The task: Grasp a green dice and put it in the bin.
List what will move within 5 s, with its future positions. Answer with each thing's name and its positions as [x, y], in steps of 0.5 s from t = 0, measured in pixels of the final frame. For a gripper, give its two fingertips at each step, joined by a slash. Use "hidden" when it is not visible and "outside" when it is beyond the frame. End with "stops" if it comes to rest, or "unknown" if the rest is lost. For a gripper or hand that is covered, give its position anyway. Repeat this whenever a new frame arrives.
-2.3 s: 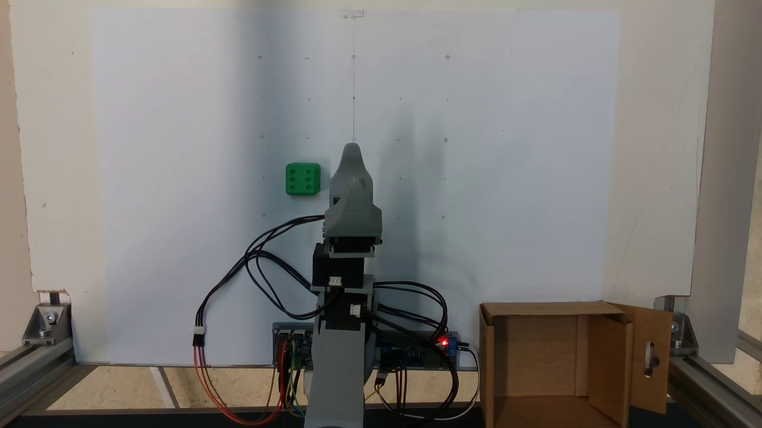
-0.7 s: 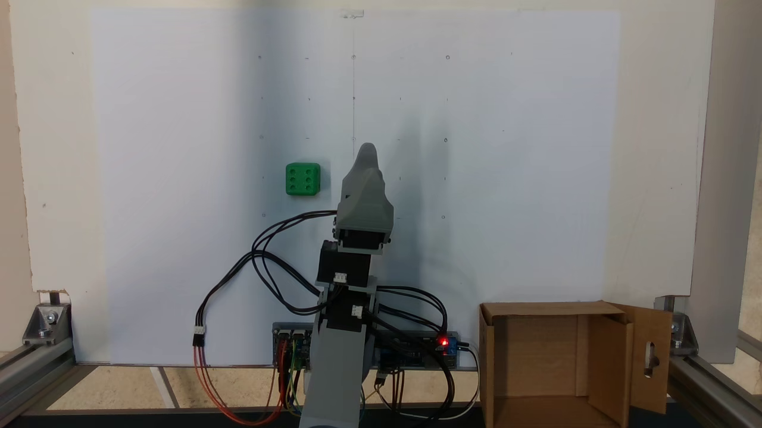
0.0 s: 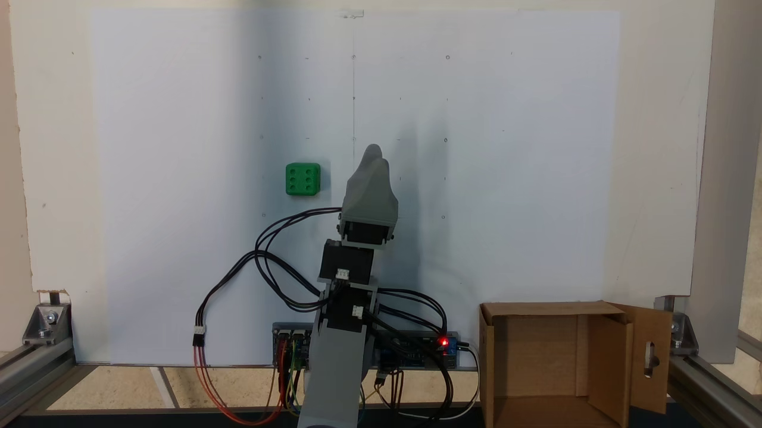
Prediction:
grey robot gripper: [374, 146]/[375, 151] [349, 134]/[351, 149] [327, 132]/[329, 158] [313, 160]/[314, 200] [292, 136]/[295, 191] [293, 139]/[296, 194] [295, 145]/[299, 198] [294, 144]/[298, 198] [295, 142]/[298, 197] [297, 139]/[299, 198] [301, 138]/[301, 199]

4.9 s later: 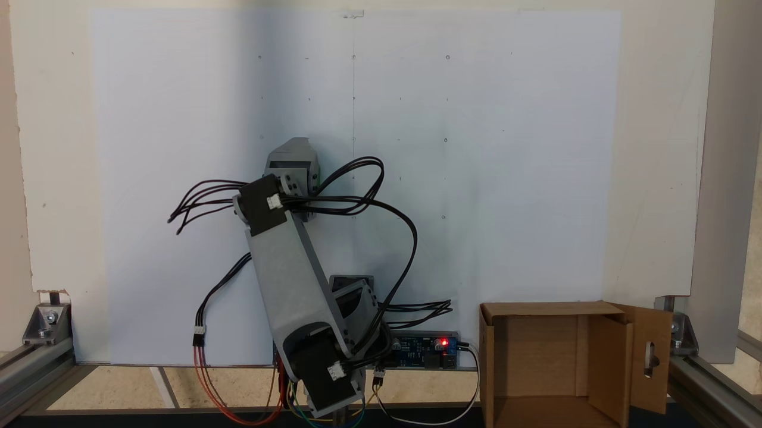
green dice: [302, 178] hidden hidden hidden hidden [388, 168] [496, 281] [566, 356] [573, 369] stops
grey robot gripper: [299, 138]/[300, 199] [307, 138]/[306, 199] [307, 137]/[306, 197] [304, 163]/[305, 196] [358, 156]/[346, 189] [413, 150]/[387, 182] [518, 277]/[482, 287] [588, 360]/[542, 356] [615, 297]/[567, 307] [560, 168]/[531, 195] [392, 128]/[388, 145]

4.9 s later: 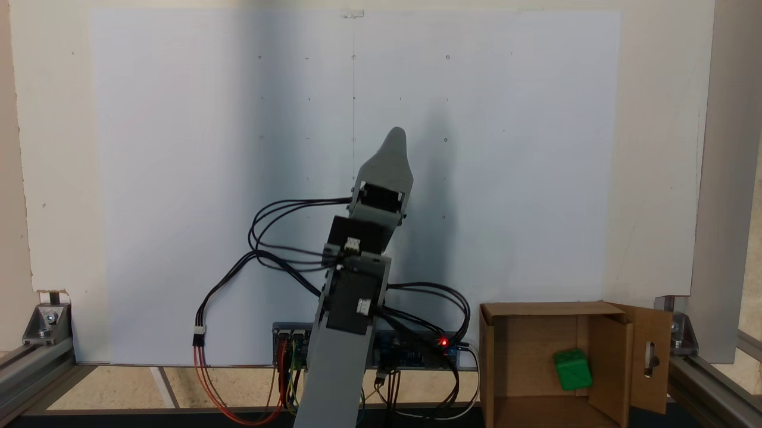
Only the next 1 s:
grey robot gripper: [398, 128]/[394, 145] [367, 128]/[366, 144] [359, 142]/[360, 149]

